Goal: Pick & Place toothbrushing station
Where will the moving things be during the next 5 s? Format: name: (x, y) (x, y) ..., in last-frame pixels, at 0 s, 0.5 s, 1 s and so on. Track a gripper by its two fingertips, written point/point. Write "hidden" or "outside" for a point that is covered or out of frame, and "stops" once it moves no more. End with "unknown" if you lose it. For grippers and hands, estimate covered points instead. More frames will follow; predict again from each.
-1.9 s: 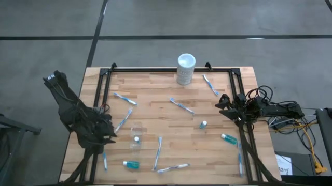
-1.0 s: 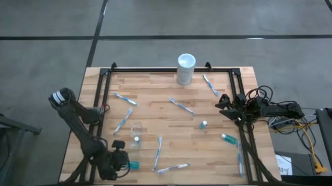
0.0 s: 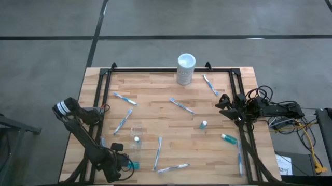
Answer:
teal mouthwash bottle: (132, 165) (137, 166) (143, 167) stops
robot's left gripper: (122, 162)/(121, 166) (129, 167)/(128, 170) (129, 170)/(129, 173) (137, 169)/(138, 173) (138, 169)/(138, 172) (138, 168)/(139, 171) (138, 169)/(139, 173) (137, 172)/(138, 175) (138, 171)/(139, 174) (141, 170)/(141, 173) (139, 169)/(141, 172)

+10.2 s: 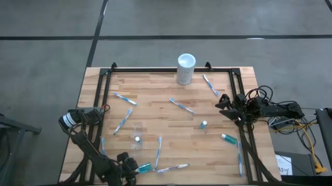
teal mouthwash bottle: (144, 168) (140, 163) (136, 158) (131, 148) (130, 138) (131, 133) (134, 134) (136, 134) stops
robot's left gripper: (136, 169)/(137, 173) (129, 168)/(130, 171) (122, 163)/(124, 167) (118, 152)/(119, 156) (115, 141)/(117, 144) (118, 136)/(119, 139) (121, 135)/(123, 138) (124, 134)/(125, 138) (123, 135)/(125, 139) (132, 131)/(134, 136) (161, 124)/(163, 130)

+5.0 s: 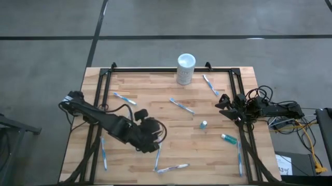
robot's left gripper: (161, 124)/(163, 130) (158, 111)/(161, 117) (140, 105)/(141, 111) (135, 101)/(137, 107) stops
robot's right gripper: (219, 111)/(215, 106) (219, 111)/(215, 106) (219, 111)/(215, 106) (223, 109)/(217, 105) (227, 104)/(222, 98) (216, 108)/(215, 103) (205, 114)/(204, 108) (210, 121)/(207, 114) (211, 122)/(207, 115) (206, 122)/(204, 115) (205, 126)/(204, 120)

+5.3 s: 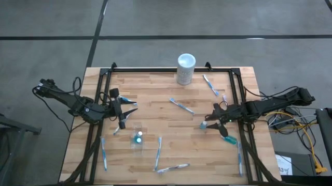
teal mouthwash bottle: (203, 125) (203, 125) (203, 125) (203, 125) (203, 125) (203, 125) (188, 127) (173, 130) (158, 133) (159, 131) (160, 128)
robot's right gripper: (206, 128)/(205, 122) (206, 125)/(205, 119) (205, 124)/(204, 118) (202, 127)/(202, 121) (201, 126)/(201, 121) (201, 125)/(201, 122) (194, 120)/(194, 117) (177, 123)/(176, 120) (157, 134)/(156, 130) (157, 129)/(157, 126) (160, 128)/(159, 124)

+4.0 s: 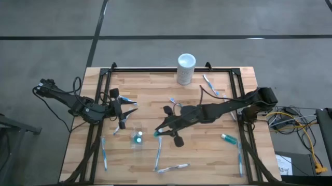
teal mouthwash bottle: (138, 136) (138, 136) (138, 136) (138, 136) (139, 137) (143, 137) (151, 137) (158, 135) (160, 134) stops
teal mouthwash bottle: (158, 133) (159, 131) (160, 128) (160, 126) (160, 126) (160, 126) (161, 126) (161, 129) (162, 131) stops
teal mouthwash bottle: (139, 141) (139, 141) (139, 141) (139, 141) (140, 141) (144, 142) (153, 141) (159, 139) (162, 138) stops
clear plastic organizer: (137, 139) (137, 139) (137, 139) (137, 139) (138, 140) (142, 140) (151, 140) (158, 139) (161, 138) stops
blue and white toothbrush: (158, 153) (158, 153) (158, 153) (158, 153) (158, 153) (158, 153) (161, 153) (164, 153) stops
robot's left gripper: (136, 103)/(138, 108) (137, 103)/(138, 109) (137, 106)/(138, 112) (128, 126)/(127, 131) (131, 136)/(130, 141) (137, 139)/(136, 143) (144, 140)/(144, 144) (152, 131)/(152, 136) (154, 130)/(154, 134) (149, 122)/(148, 127) (142, 115)/(142, 120)
robot's right gripper: (157, 134)/(156, 130) (157, 129)/(157, 126) (160, 128)/(159, 124) (160, 127)/(159, 123) (159, 126)/(159, 122) (159, 126)/(159, 122) (160, 127)/(159, 123) (161, 129)/(161, 125) (162, 131)/(161, 128) (161, 133)/(161, 129) (163, 134)/(162, 131)

